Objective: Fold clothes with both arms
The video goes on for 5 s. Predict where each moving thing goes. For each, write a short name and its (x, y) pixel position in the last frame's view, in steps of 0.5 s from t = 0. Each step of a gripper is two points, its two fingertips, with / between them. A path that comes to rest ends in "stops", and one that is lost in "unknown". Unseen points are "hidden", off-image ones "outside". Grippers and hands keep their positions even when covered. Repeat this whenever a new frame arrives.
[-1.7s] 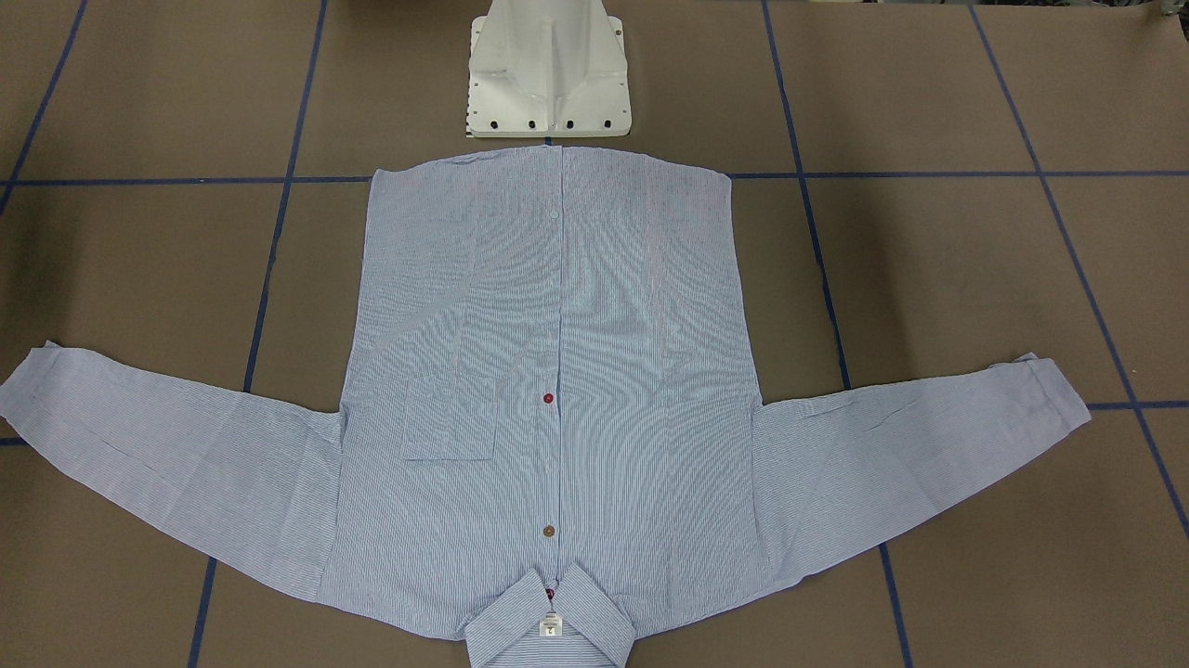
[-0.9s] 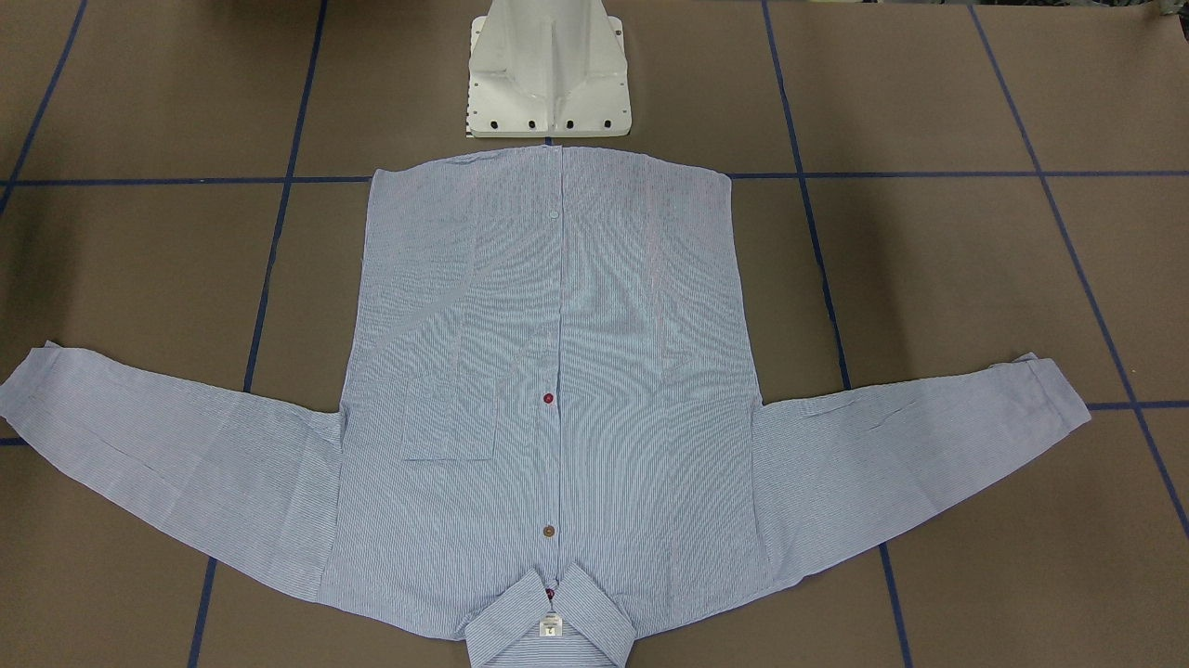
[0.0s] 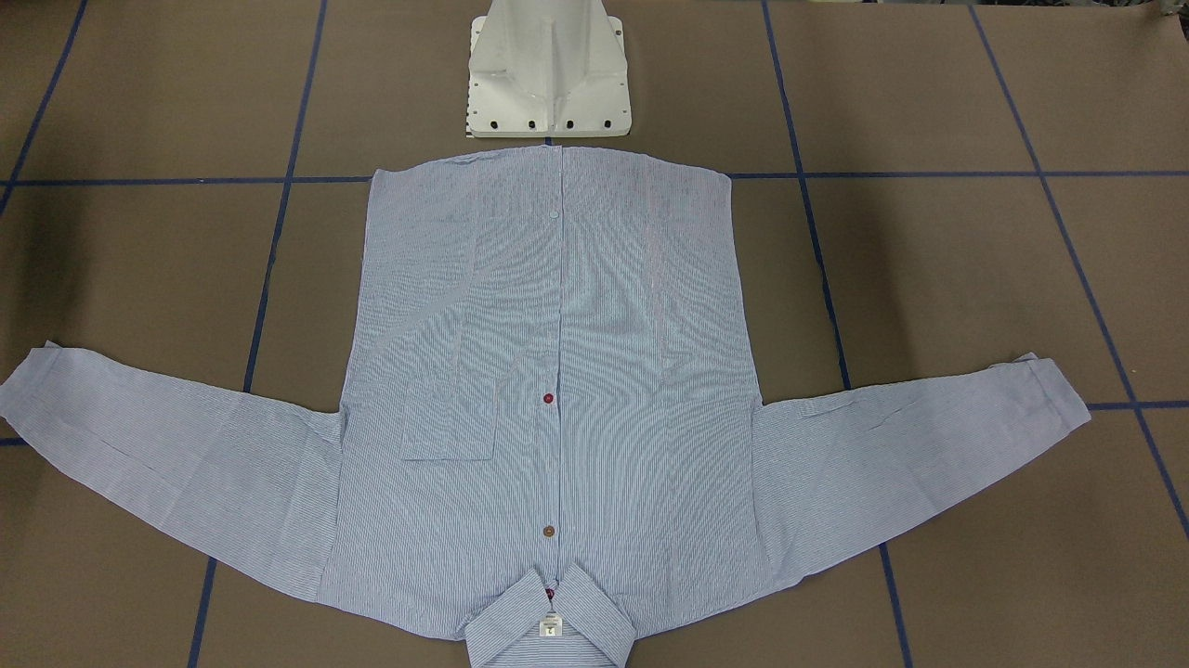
light blue striped shirt: (546, 419) (546, 419) (546, 419) (546, 419) (546, 419) (546, 419) (546, 419) (550, 420) (555, 421) (576, 421) (584, 420)
robot's right gripper: outside (26, 358)/outside (56, 354)/(14, 335) (58, 355)/(19, 334) (57, 358)/(23, 339) (57, 362)/(29, 345) (53, 361)/(42, 354) (59, 360)/(59, 360) (117, 394)/(116, 394) (281, 414)/(281, 414) (516, 415)/(516, 415)

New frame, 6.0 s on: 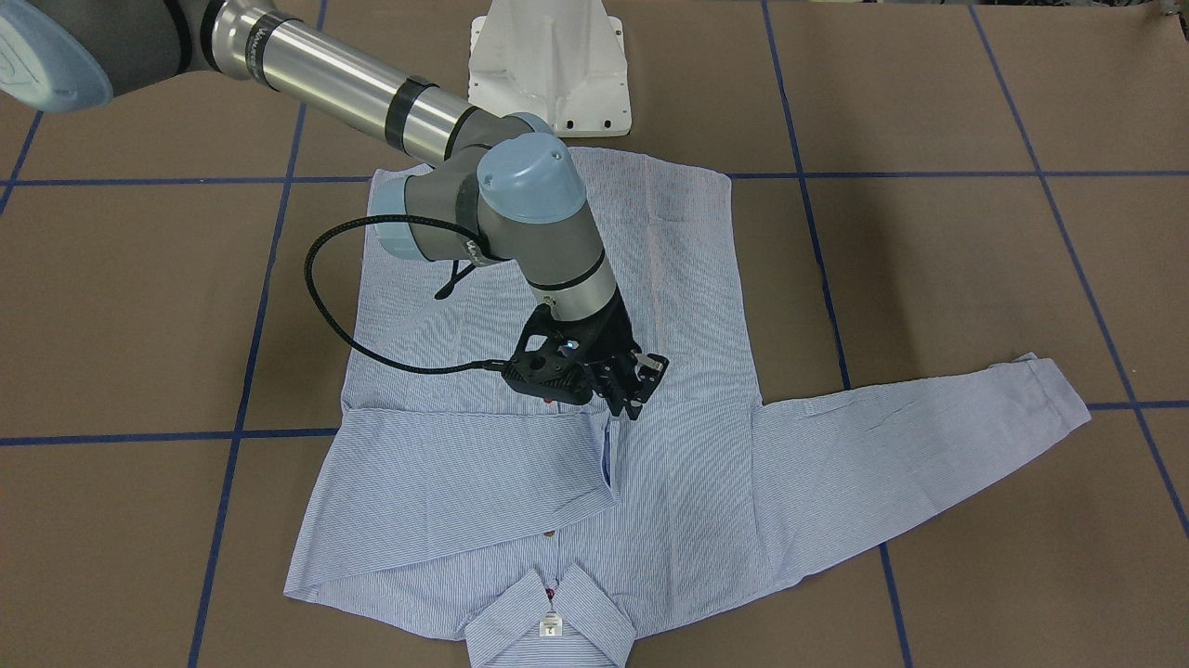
light blue striped shirt: (598, 417) (598, 417) (598, 417) (598, 417) (598, 417) (598, 417) (596, 418) (594, 419) (580, 417) (560, 412) (540, 408)
robot's left gripper: outside outside (1162, 357)/(1103, 352) (1086, 355)/(1041, 357) (1071, 360)/(1042, 362) (1056, 363)/(1033, 365) (1039, 364)/(1029, 365) (1011, 380)/(1011, 380) (876, 407)/(876, 407) (625, 381)/(625, 381) (453, 364)/(453, 364)
robot's right gripper: (631, 414)/(625, 413) (687, 416)/(630, 401) (629, 438)/(567, 415) (540, 453)/(484, 425) (521, 458)/(467, 428) (516, 459)/(462, 429) (515, 459)/(461, 429) (470, 461)/(419, 429) (284, 449)/(234, 422) (162, 446)/(108, 424) (138, 441)/(84, 419)

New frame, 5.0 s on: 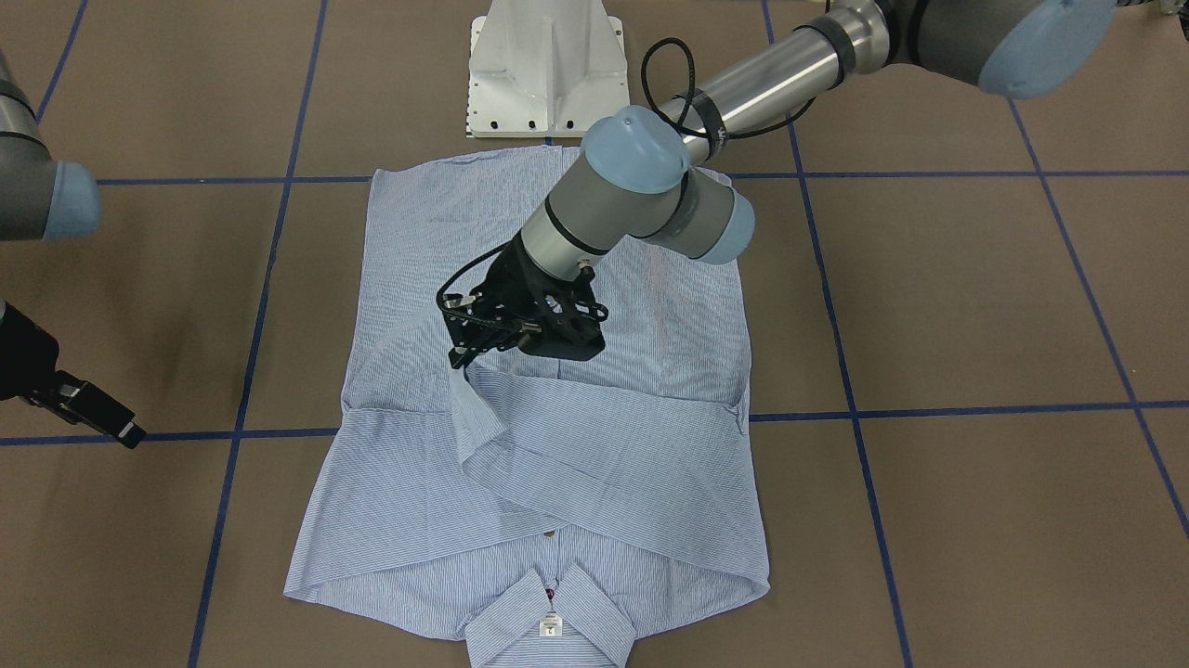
robot's left gripper: (460, 366)/(459, 366) (406, 349)/(402, 349) (422, 349)/(379, 345) (520, 319)/(456, 310) (672, 330)/(613, 315) (741, 346)/(683, 329) (751, 348)/(694, 332) stops
robot's right gripper: (138, 441)/(84, 419) (133, 440)/(79, 417) (144, 437)/(90, 415) (323, 372)/(273, 353) (423, 251)/(379, 234) (426, 188)/(386, 167) (408, 183)/(371, 160) (404, 185)/(371, 164) (402, 186)/(371, 167) (394, 186)/(373, 173) (390, 185)/(376, 176)

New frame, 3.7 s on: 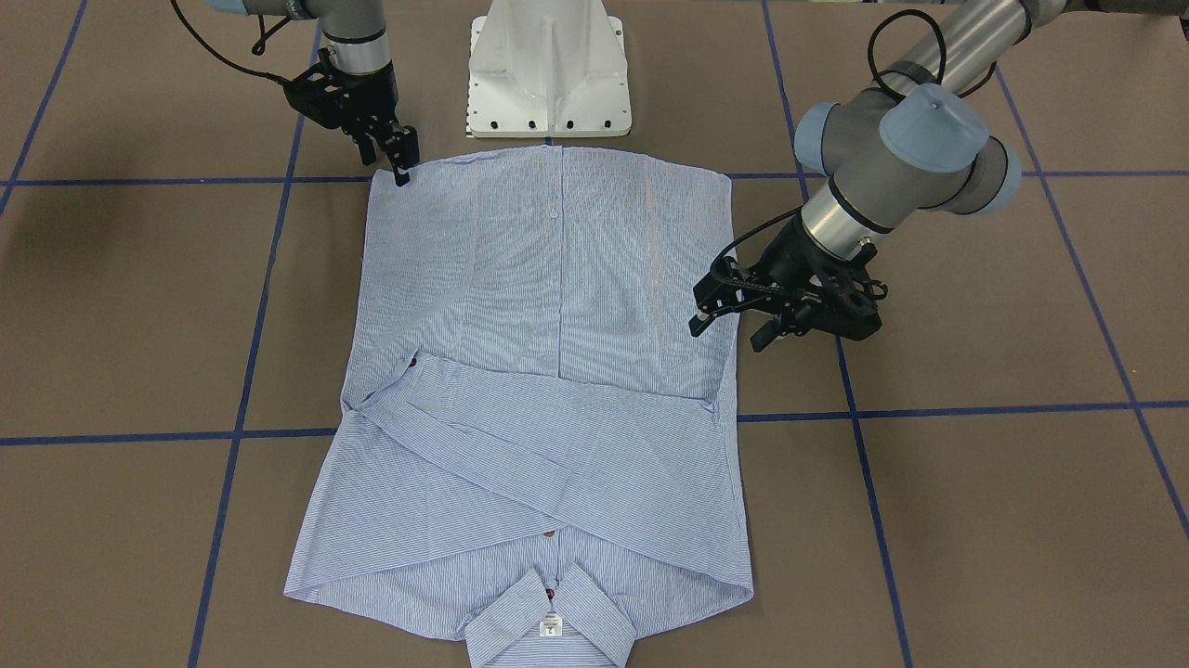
robot's left gripper: (751, 348)/(694, 332) (750, 347)/(693, 332) (750, 347)/(693, 333) (749, 344)/(693, 333) (740, 283)/(691, 277) (722, 207)/(680, 209) (720, 183)/(679, 191) (723, 180)/(683, 190) (724, 172)/(686, 183) (728, 172)/(691, 184) (729, 176)/(695, 187)

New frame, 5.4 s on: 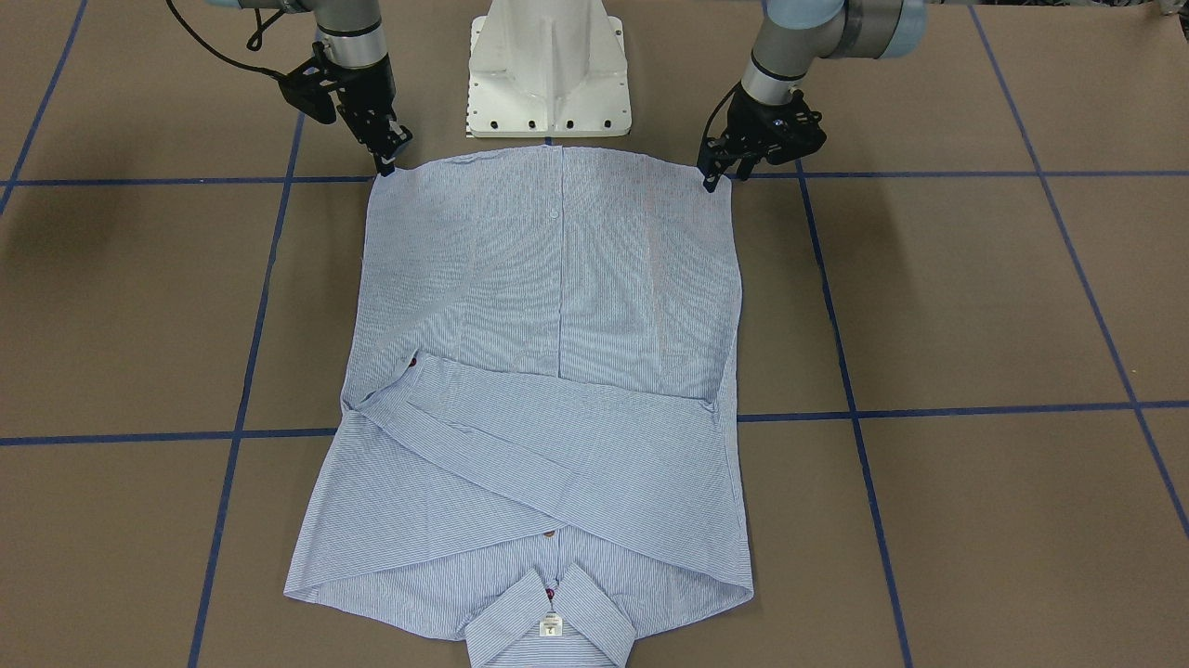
light blue striped shirt: (537, 408) (537, 408) (537, 408) (536, 406) (534, 403) (529, 397) (526, 395) (526, 400) (525, 413) (524, 442) (524, 464)
robot's left gripper: (738, 180)/(706, 191) (737, 182)/(708, 191) (725, 188)/(719, 190) (717, 182)/(716, 182) (704, 160)/(703, 160) (695, 137)/(694, 137) (691, 146)/(691, 146) (705, 196)/(705, 196) (736, 229)/(735, 230) (747, 289)/(747, 289) (748, 385)/(748, 385)
robot's right gripper: (387, 175)/(386, 175) (387, 175)/(386, 175) (386, 176)/(385, 175) (384, 176)/(383, 176) (359, 166)/(358, 166) (346, 157)/(345, 156) (346, 177)/(346, 176) (322, 222)/(322, 221) (267, 267)/(267, 266) (266, 354)/(266, 354) (269, 440)/(269, 439)

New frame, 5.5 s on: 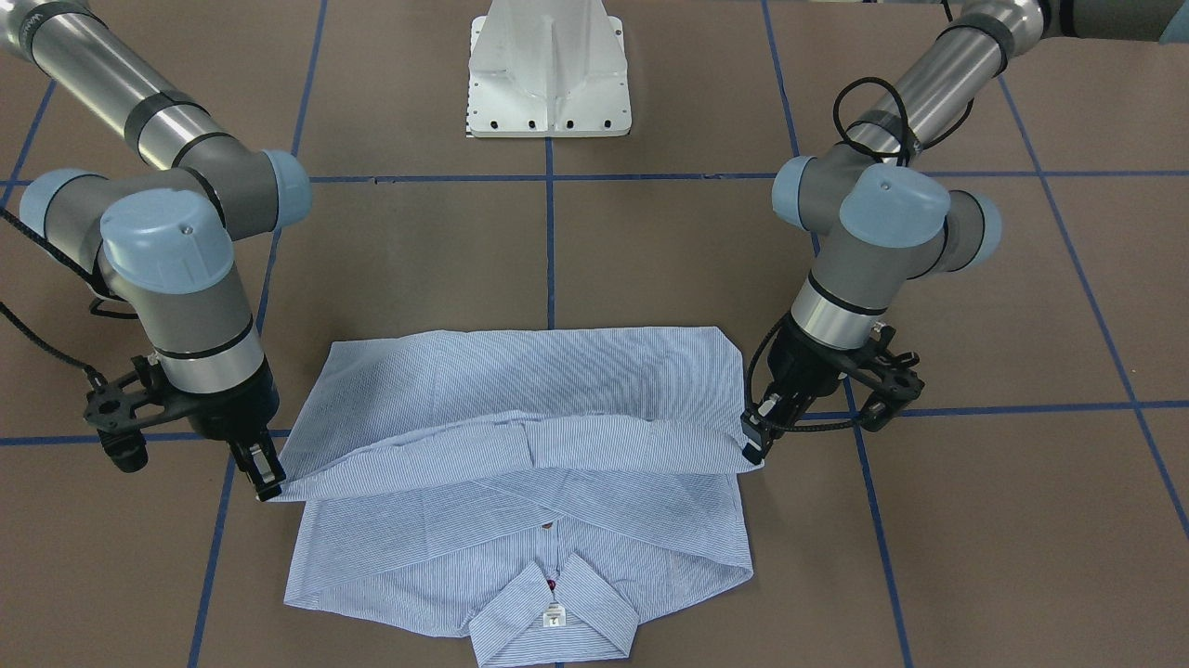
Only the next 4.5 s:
light blue striped shirt: (524, 482) (523, 488) (522, 492) (522, 492) (522, 492) (522, 492) (522, 492) (517, 487) (512, 483) (477, 405)
robot's left gripper: (752, 470)/(752, 470) (752, 527)/(752, 527) (778, 536)/(749, 552) (801, 498)/(762, 515) (806, 479)/(768, 495) (809, 479)/(771, 494) (807, 478)/(769, 494) (805, 478)/(768, 494) (805, 478)/(767, 494) (797, 462)/(759, 475)
robot's right gripper: (270, 504)/(270, 503) (274, 548)/(274, 547) (282, 575)/(270, 558) (305, 560)/(271, 510) (321, 431)/(293, 391) (349, 399)/(324, 362) (347, 391)/(324, 358) (342, 386)/(328, 364) (332, 357)/(331, 357) (337, 242)/(337, 242)

